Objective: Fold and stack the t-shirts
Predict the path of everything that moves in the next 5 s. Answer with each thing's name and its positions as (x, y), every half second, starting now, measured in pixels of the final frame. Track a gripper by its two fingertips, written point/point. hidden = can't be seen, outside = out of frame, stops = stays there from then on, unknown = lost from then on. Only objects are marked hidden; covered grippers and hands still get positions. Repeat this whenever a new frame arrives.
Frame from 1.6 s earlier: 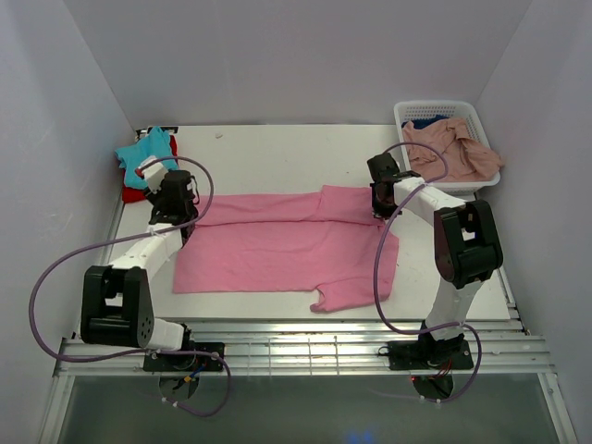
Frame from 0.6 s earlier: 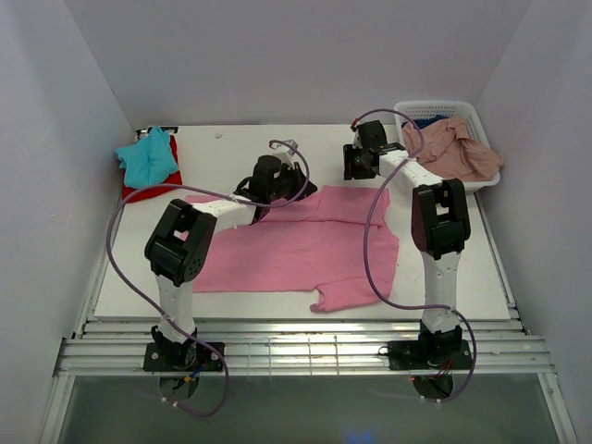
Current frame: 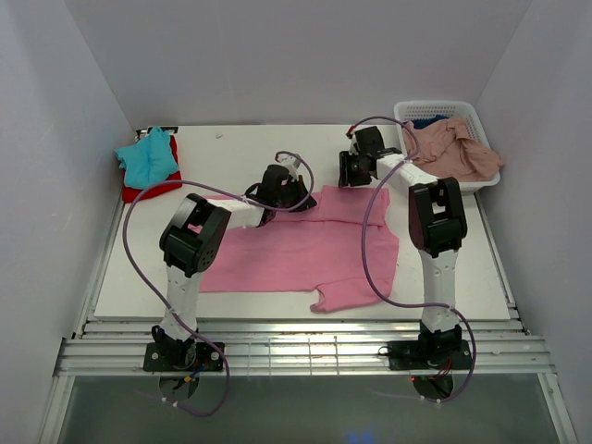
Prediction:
robot's right gripper: (340, 185)/(350, 184) (344, 188)/(344, 188) (342, 187)/(346, 187) (340, 194)/(346, 194) (343, 194)/(343, 194) (342, 195)/(342, 195) (342, 245)/(342, 245) (342, 243)/(349, 242) (346, 194)/(356, 192) (355, 188)/(365, 186) (352, 190)/(361, 188)

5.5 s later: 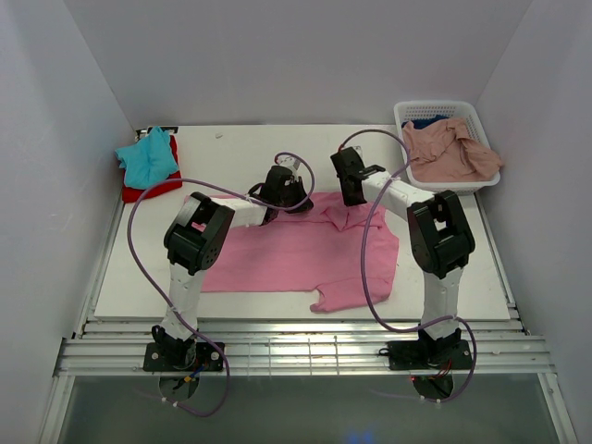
robot's left gripper: (311, 205)/(311, 205) (311, 205)/(311, 205) (311, 205)/(311, 205) (311, 205)/(311, 205) (311, 205)/(311, 205) (311, 205)/(311, 205) (311, 205)/(311, 205) (311, 205)/(311, 205) (309, 202)/(309, 202) (299, 185)/(299, 185) (242, 200)/(242, 200)
robot's right gripper: (358, 201)/(358, 201) (367, 214)/(367, 214) (376, 248)/(384, 247) (347, 234)/(354, 232) (336, 241)/(342, 239) (339, 243)/(340, 243) (328, 243)/(328, 243) (316, 262)/(318, 262) (326, 226)/(326, 226) (343, 215)/(343, 215) (348, 206)/(348, 206)

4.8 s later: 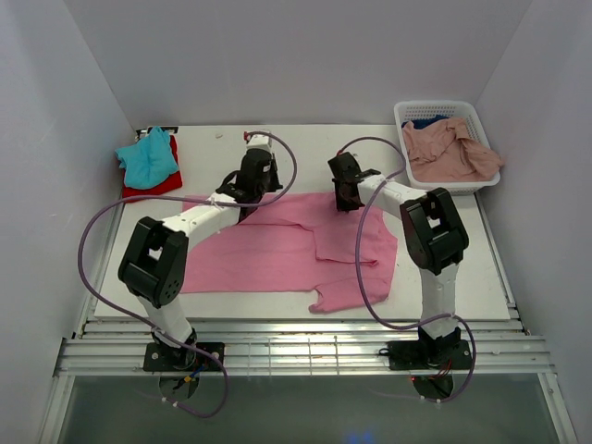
pink t-shirt: (292, 247) (298, 242) (311, 235) (318, 237) (322, 242) (321, 241) (319, 239) (317, 221) stops
robot's left gripper: (275, 175)/(275, 175) (224, 210)/(224, 210) (215, 210)/(215, 210) (225, 221)/(225, 221) (217, 234)/(217, 234) (217, 230)/(217, 230) (219, 217)/(219, 217) (219, 193)/(219, 193) (221, 195)/(221, 195) (228, 197)/(228, 197) (232, 205)/(232, 205)
robot's right gripper: (347, 208)/(347, 208) (353, 203)/(353, 203) (371, 198)/(371, 198) (371, 198)/(371, 198) (371, 196)/(371, 196) (371, 196)/(371, 196) (371, 195)/(371, 195) (373, 185)/(373, 185) (375, 179)/(375, 179) (375, 179)/(375, 179) (367, 189)/(370, 189)

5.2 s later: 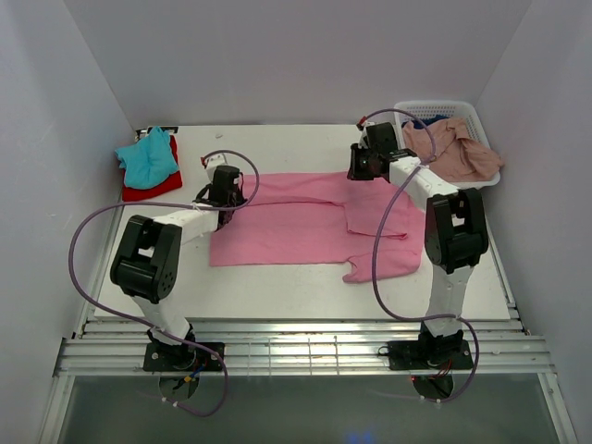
robot's left gripper: (236, 196)/(236, 196) (274, 178)/(274, 178) (282, 181)/(282, 181) (283, 190)/(283, 190) (283, 190)/(283, 190) (283, 192)/(283, 192) (269, 200)/(269, 200) (260, 207)/(260, 207) (245, 213)/(245, 213) (232, 202)/(232, 202) (218, 201)/(218, 201)
robot's right gripper: (348, 177)/(352, 177) (313, 193)/(313, 193) (305, 181)/(305, 181) (304, 194)/(304, 194) (302, 206)/(302, 206) (303, 214)/(303, 214) stops

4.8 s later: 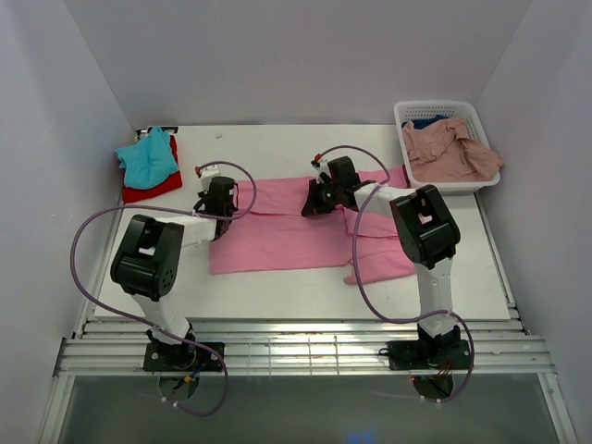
pink t-shirt: (320, 226) (320, 226) (320, 226) (320, 226) (320, 225) (317, 223) (309, 208) (306, 196) stops
robot's left gripper: (221, 203)/(221, 203) (218, 208)/(218, 208) (221, 217)/(221, 217) (222, 193)/(222, 193) (237, 194)/(237, 194) (234, 192)/(234, 192) (231, 175)/(231, 175) (226, 158)/(228, 158) (246, 136)/(260, 134) (242, 214)/(255, 212) (229, 214)/(242, 211)
robot's right gripper: (302, 213)/(302, 213) (301, 214)/(301, 214) (300, 214)/(300, 214) (298, 200)/(301, 199) (349, 166)/(349, 166) (369, 192)/(369, 192) (357, 175)/(357, 175) (358, 164)/(365, 164) (382, 179)/(392, 179) (373, 248)/(383, 248) (365, 246)/(374, 245)

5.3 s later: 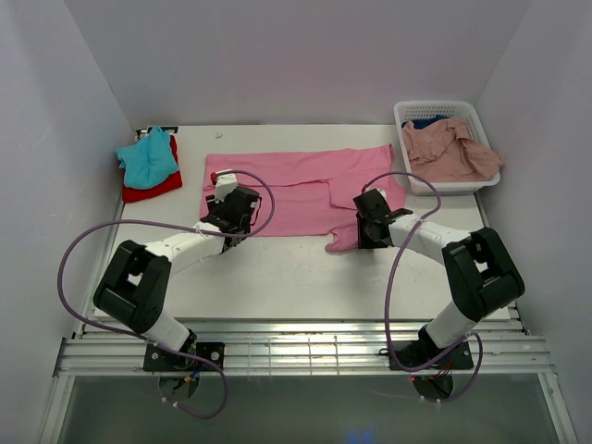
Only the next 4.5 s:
pink t-shirt: (306, 196) (306, 195) (306, 195) (306, 195) (306, 195) (306, 195) (305, 194) (302, 187) (301, 181) (302, 179)
robot's left gripper: (216, 216)/(229, 213) (204, 221)/(220, 216) (186, 234)/(202, 227) (188, 232)/(203, 226) (193, 237)/(201, 234) (197, 230)/(198, 229) (201, 228)/(201, 228) (205, 203)/(205, 203) (200, 191)/(200, 191) (202, 185)/(202, 185)
robot's right gripper: (364, 244)/(373, 244) (363, 240)/(372, 239) (363, 236)/(363, 236) (363, 236)/(363, 236) (364, 236)/(364, 236) (366, 234)/(366, 234) (369, 229)/(369, 229) (362, 196)/(362, 196) (362, 172)/(362, 172) (367, 174)/(367, 174)

